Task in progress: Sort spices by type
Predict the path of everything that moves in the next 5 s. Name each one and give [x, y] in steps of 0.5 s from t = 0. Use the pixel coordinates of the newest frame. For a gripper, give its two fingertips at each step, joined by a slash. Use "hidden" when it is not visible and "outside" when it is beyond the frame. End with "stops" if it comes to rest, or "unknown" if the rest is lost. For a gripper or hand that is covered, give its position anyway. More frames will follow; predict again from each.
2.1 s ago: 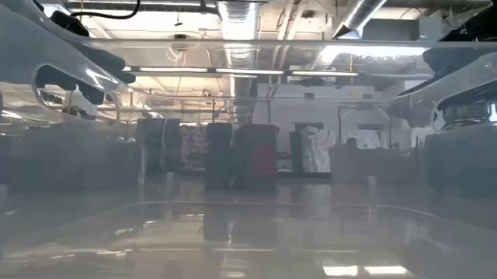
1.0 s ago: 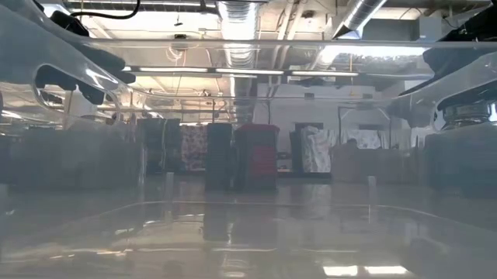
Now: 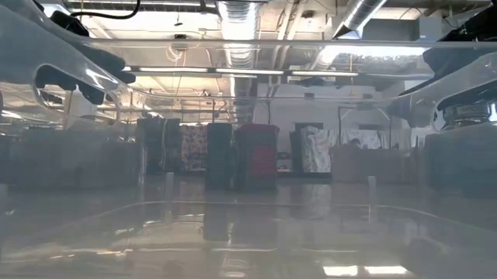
robot's right gripper: [363, 97]/[355, 109] [363, 97]/[355, 109] [363, 97]/[355, 109] [362, 93]/[353, 105] [362, 93]/[354, 106] [364, 88]/[353, 104] [367, 86]/[353, 110] [360, 35]/[346, 62] [359, 21]/[351, 47] [395, 38]/[375, 62] [422, 66]/[396, 85]

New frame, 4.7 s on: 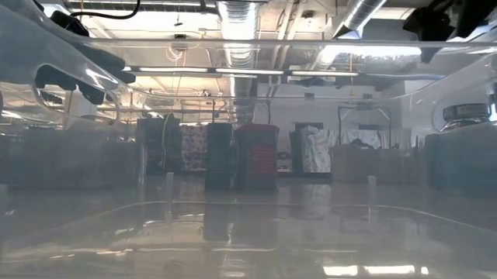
glass spice jar with metal lid: [468, 150] [468, 150] [468, 150] [468, 150] [466, 146] [414, 95] [374, 88] [367, 130] [362, 156] [359, 157] [356, 159]
robot's right gripper: [409, 38]/[385, 63] [426, 79]/[400, 96] [433, 105]/[404, 119] [434, 131]/[408, 137] [420, 136]/[406, 139] [357, 66]/[352, 80] [339, 83]/[336, 87] [338, 120]/[333, 122] [339, 138]/[336, 140] [333, 138]/[328, 139] [335, 149]/[330, 151]

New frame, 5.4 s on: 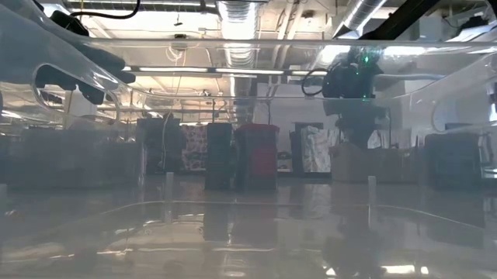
robot's right gripper: [333, 149]/[329, 151] [332, 148]/[329, 151] [335, 149]/[330, 151] [335, 148]/[330, 151] [337, 142]/[331, 146] [327, 117]/[332, 123] [313, 92]/[327, 101] [301, 79]/[315, 91] [284, 66]/[296, 82] [258, 41]/[279, 63] [221, 38]/[249, 58]

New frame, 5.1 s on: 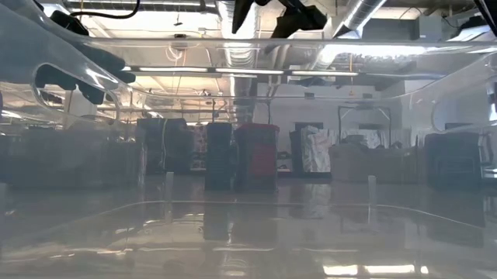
robot's right gripper: [221, 37]/[250, 57] [226, 30]/[257, 50] [242, 33]/[274, 51] [225, 31]/[257, 52] [228, 45]/[260, 61] [233, 76]/[256, 87] [244, 122]/[264, 126] [239, 147]/[259, 150] [243, 146]/[252, 148] [249, 119]/[259, 123] [272, 35]/[279, 44]

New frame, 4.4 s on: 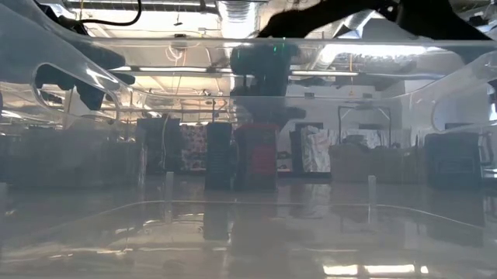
dark green black pepper tin: hidden hidden hidden [336, 6] [350, 43] [348, 100] [352, 119] [342, 116] [339, 114] [340, 115] [342, 123]
robot's right gripper: [247, 131]/[256, 134] [258, 50]/[267, 58] outside/[304, 3] outside outside/[318, 21] [318, 46]/[312, 70] [312, 54]/[304, 76] [298, 42]/[288, 71] [298, 43]/[289, 72] [296, 38]/[285, 68] [287, 29]/[280, 68]

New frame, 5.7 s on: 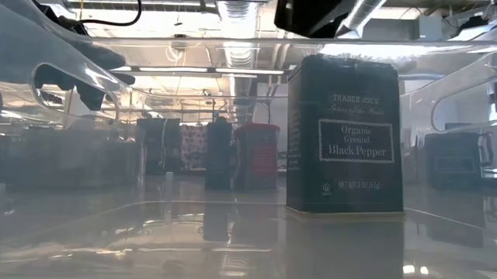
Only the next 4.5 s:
robot's left gripper: [130, 79]/[123, 66] [130, 79]/[123, 66] [130, 79]/[123, 66] [130, 79]/[123, 66] [130, 79]/[123, 66] [130, 79]/[123, 66] [130, 78]/[124, 66] [132, 80]/[123, 62] [133, 84]/[127, 62] [134, 89]/[127, 58]
robot's right gripper: outside/[267, 9] outside/[293, 37] outside/[272, 42] outside/[261, 51] outside/[251, 18] [262, 28]/[285, 47] [264, 29]/[289, 47] [251, 36]/[275, 53] [244, 44]/[267, 59] [241, 42]/[265, 58]

